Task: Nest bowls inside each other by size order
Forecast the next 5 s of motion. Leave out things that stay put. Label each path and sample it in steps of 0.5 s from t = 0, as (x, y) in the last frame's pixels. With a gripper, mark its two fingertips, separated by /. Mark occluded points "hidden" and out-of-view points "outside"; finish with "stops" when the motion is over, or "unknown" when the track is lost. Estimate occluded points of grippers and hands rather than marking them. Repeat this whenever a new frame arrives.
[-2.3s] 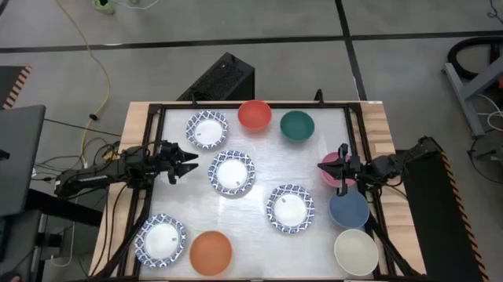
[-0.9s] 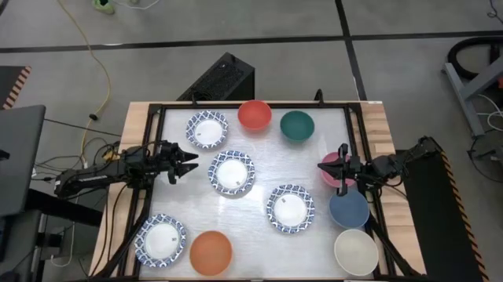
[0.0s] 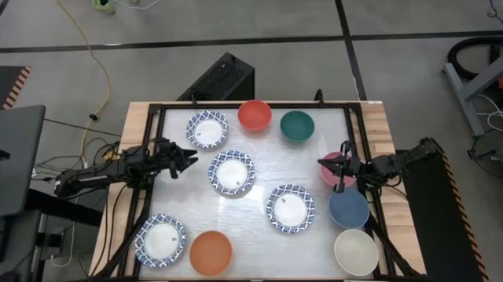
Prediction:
blue-patterned paper plate: (207, 130) (207, 130) (207, 130) (207, 130) (207, 130) (207, 130) (207, 130) (207, 128) (206, 125) (232, 121) (237, 134)
robot's left gripper: (197, 152)/(198, 159) (192, 140)/(190, 143) (183, 128)/(180, 131) (186, 132)/(194, 140) (201, 138)/(203, 151) (206, 143)/(207, 155) (203, 141)/(204, 153) (204, 149)/(204, 155) (212, 139)/(212, 139) (226, 140)/(226, 140) (226, 152)/(226, 152)
robot's right gripper: (316, 162)/(317, 160) (322, 152)/(322, 152) (355, 123)/(354, 122) (338, 121)/(341, 116) (327, 127)/(331, 119) (327, 127)/(331, 120) (327, 127)/(331, 120) (328, 126)/(331, 119) (327, 126)/(331, 119) (317, 125)/(321, 122) (280, 136)/(284, 135)

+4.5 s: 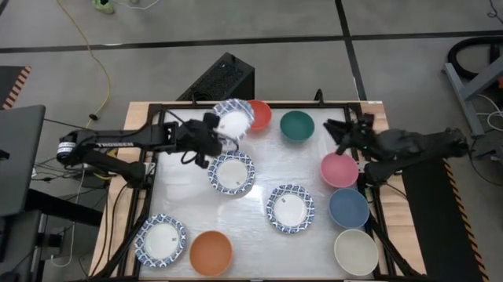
blue-patterned paper plate: (232, 121) (237, 134) (237, 138) (237, 142) (240, 145) (246, 147) (255, 164) (287, 194) (286, 201) (288, 204) (289, 206)
robot's left gripper: (226, 140)/(226, 140) (226, 152)/(226, 152) (224, 154)/(224, 154) (224, 155)/(224, 155) (231, 158)/(231, 158) (236, 152)/(233, 158) (224, 141)/(224, 153) (209, 140)/(210, 153) stops
robot's right gripper: (317, 125)/(321, 122) (280, 136)/(284, 135) (261, 132)/(265, 133) (250, 136)/(254, 136) (256, 142)/(257, 142) (260, 141)/(260, 142) (272, 157)/(273, 157) (302, 184)/(302, 184) (301, 192)/(301, 192) (304, 197)/(306, 196) (303, 199)/(310, 196)

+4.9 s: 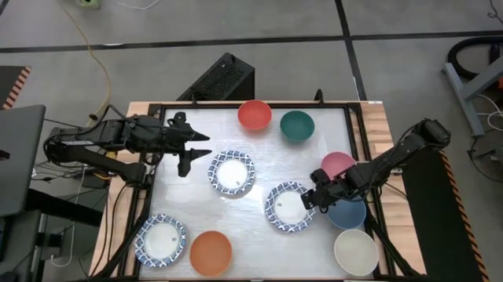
blue-patterned paper plate: (160, 240) (160, 240) (160, 240) (160, 240) (160, 240) (160, 240) (160, 240) (167, 236) (174, 231) (183, 224) (192, 212)
robot's left gripper: (210, 139)/(212, 150) (204, 140)/(207, 151) (196, 154)/(197, 165) (183, 189)/(179, 199) (179, 205)/(174, 215) (176, 213)/(171, 223) (177, 216)/(172, 225) (174, 220)/(173, 223) (177, 217)/(177, 217) (179, 204)/(179, 204) (185, 192)/(185, 192)
robot's right gripper: (304, 199)/(309, 197) (298, 198)/(306, 193) (303, 197)/(312, 191) (300, 194)/(308, 188) (300, 192)/(308, 186) (300, 192)/(308, 186) (300, 192)/(308, 187) (300, 193)/(308, 188) (300, 192)/(308, 187) (298, 187)/(307, 183) (294, 180)/(303, 177)

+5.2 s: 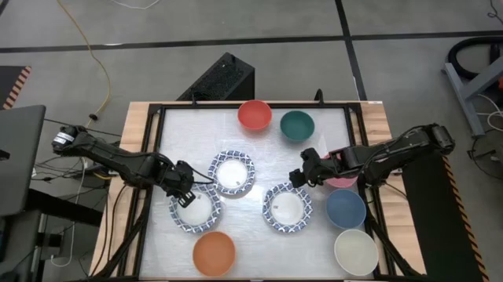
blue-patterned paper plate: (196, 208) (210, 189) (224, 174) (237, 160) (249, 151) (252, 149) (255, 148) (265, 150) (275, 152) (281, 168) (285, 197)
robot's left gripper: (186, 192)/(186, 192) (192, 178)/(192, 178) (211, 151)/(211, 151) (220, 140)/(220, 140) (233, 143)/(233, 143) (236, 142)/(236, 142) (236, 141)/(236, 141) (240, 141)/(242, 143) (239, 140)/(245, 148) (231, 133)/(237, 142) (227, 132)/(233, 142)
robot's right gripper: (288, 178)/(297, 175) (280, 171)/(287, 168) (273, 161)/(280, 159) (268, 147)/(274, 143) (270, 146)/(276, 143) (270, 146)/(277, 142) (266, 148)/(269, 146) (270, 148)/(271, 148) (278, 146)/(278, 145) (292, 164)/(292, 164) (294, 189)/(294, 189)

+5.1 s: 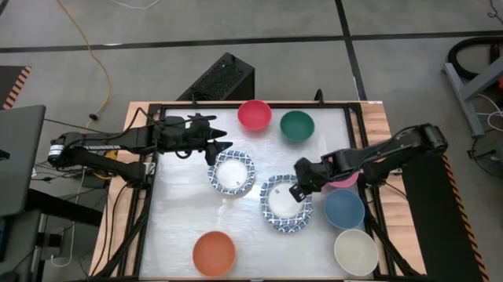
robot's left gripper: (227, 133)/(232, 142) (227, 133)/(233, 143) (227, 134)/(232, 143) (226, 134)/(231, 143) (224, 137)/(229, 147) (217, 142)/(223, 152) (218, 148)/(224, 158) (218, 146)/(223, 156) (216, 151)/(222, 160) (215, 157)/(220, 165) (218, 163)/(218, 163)
robot's right gripper: (296, 191)/(296, 190) (298, 196)/(298, 196) (300, 198)/(300, 197) (297, 201)/(302, 197) (297, 199)/(304, 193) (304, 192)/(311, 185) stops

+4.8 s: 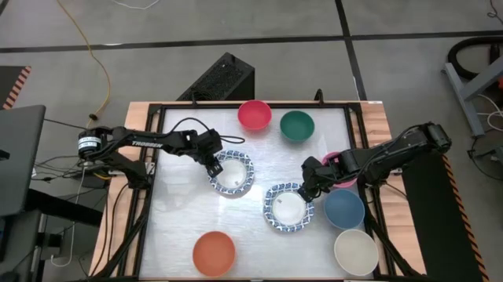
blue-patterned paper plate: (230, 172) (232, 171) (239, 170) (247, 164) (255, 157) (262, 150) (264, 150) (266, 152) (270, 157) (276, 165) (282, 180)
robot's left gripper: (216, 161)/(218, 164) (218, 164)/(218, 164) (225, 161)/(225, 161) (235, 153)/(235, 153) (240, 148)/(240, 148) (245, 143)/(245, 143) (248, 144)/(248, 144) (248, 144)/(248, 144) (246, 142)/(251, 147) (243, 135)/(249, 141) (236, 128)/(242, 135)
robot's right gripper: (302, 190)/(309, 183) (301, 188)/(309, 181) (296, 175)/(305, 171) (283, 161)/(291, 157) (279, 154)/(287, 150) (279, 151)/(288, 147) (281, 149)/(287, 145) (284, 149)/(284, 149) (288, 149)/(288, 149) (287, 160)/(287, 160) (298, 178)/(298, 178)

